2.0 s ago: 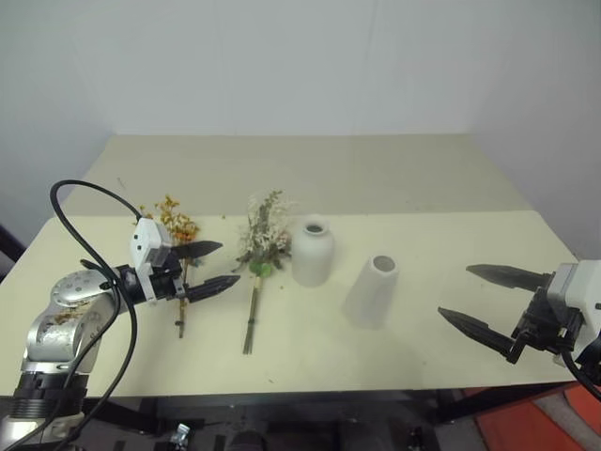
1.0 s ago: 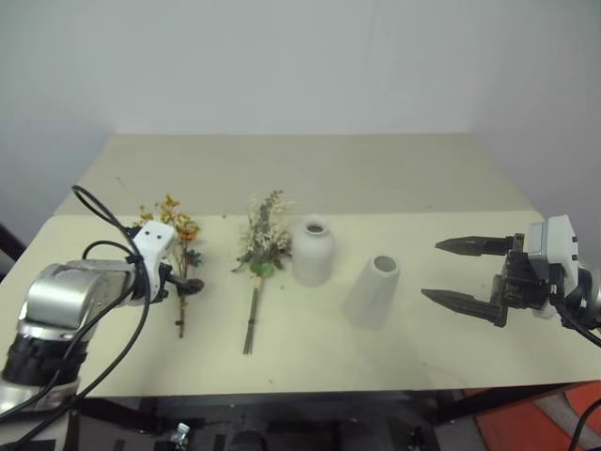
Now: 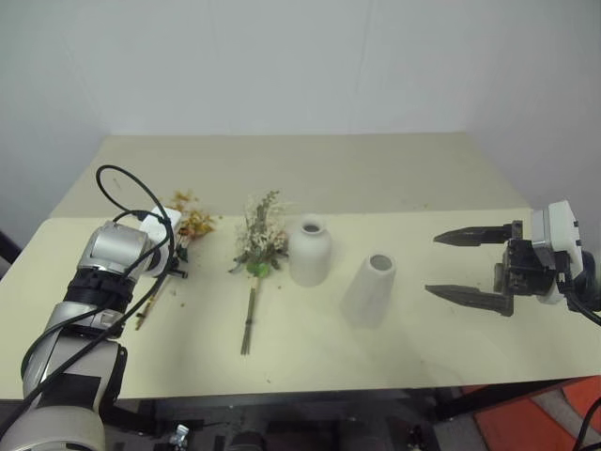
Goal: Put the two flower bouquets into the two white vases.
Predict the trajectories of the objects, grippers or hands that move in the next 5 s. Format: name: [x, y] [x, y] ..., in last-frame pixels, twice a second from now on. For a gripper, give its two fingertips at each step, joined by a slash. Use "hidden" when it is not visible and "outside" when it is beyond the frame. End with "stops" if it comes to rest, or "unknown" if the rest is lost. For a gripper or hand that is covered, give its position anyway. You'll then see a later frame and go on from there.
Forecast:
yellow flower bouquet: [176, 247] [167, 150] [264, 58] [316, 69] [325, 99] [328, 125] [326, 144] [318, 165] [311, 179] stops
left gripper: [172, 260]/[182, 263] [169, 177]/[177, 179] [278, 80]/[285, 82] [331, 95]/[337, 98] [338, 140]/[345, 144] [336, 169]/[343, 173] [319, 166]/[336, 196] [315, 179]/[336, 208] [292, 199]/[312, 230] [249, 239]/[274, 264] [245, 278]/[270, 290]
right gripper: [433, 240]/[424, 287] [427, 217]/[416, 260] [427, 198]/[410, 239] [425, 200]/[407, 239] [424, 201]/[407, 239] [424, 202]/[407, 241] [424, 202]/[407, 241] [424, 200]/[406, 236] [426, 205]/[408, 241] [426, 207]/[410, 246] [425, 213]/[412, 253]

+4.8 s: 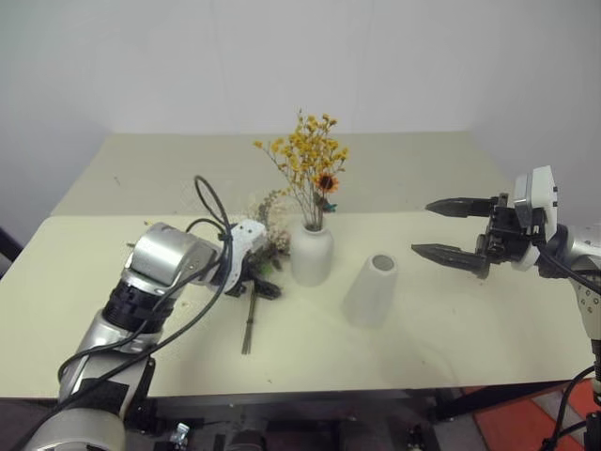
pink and white flower bouquet: [261, 259] [257, 256] [209, 204] [236, 120] [286, 56] [384, 71] [440, 95] [449, 107] [446, 105] [444, 101] [441, 98]
left gripper: [246, 277]/[281, 293] [244, 280]/[254, 285] [199, 237]/[206, 240] [237, 161]/[244, 164] [300, 106]/[306, 109] [384, 130]/[391, 134] [427, 163]/[434, 170] [433, 177]/[440, 185] [433, 174]/[440, 181] [433, 171]/[440, 178] [433, 168]/[440, 174]
right gripper: [425, 207]/[410, 246] [424, 223]/[414, 263] [432, 232]/[426, 274] [445, 238]/[439, 279] [456, 241]/[449, 282] [453, 239]/[444, 280] [454, 238]/[445, 277] stops

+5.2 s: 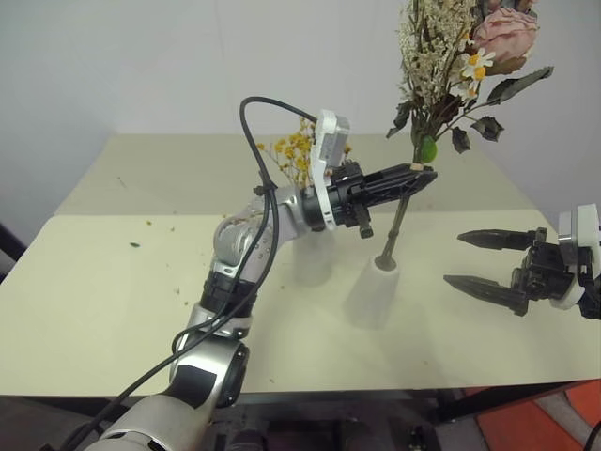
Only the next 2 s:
pink and white flower bouquet: [439, 97] [449, 106] [441, 131] [395, 147] [406, 212]
left gripper: [432, 167]/[438, 174] [436, 174]/[442, 180] [423, 198]/[429, 206] [398, 199]/[426, 238] [387, 238]/[415, 279]

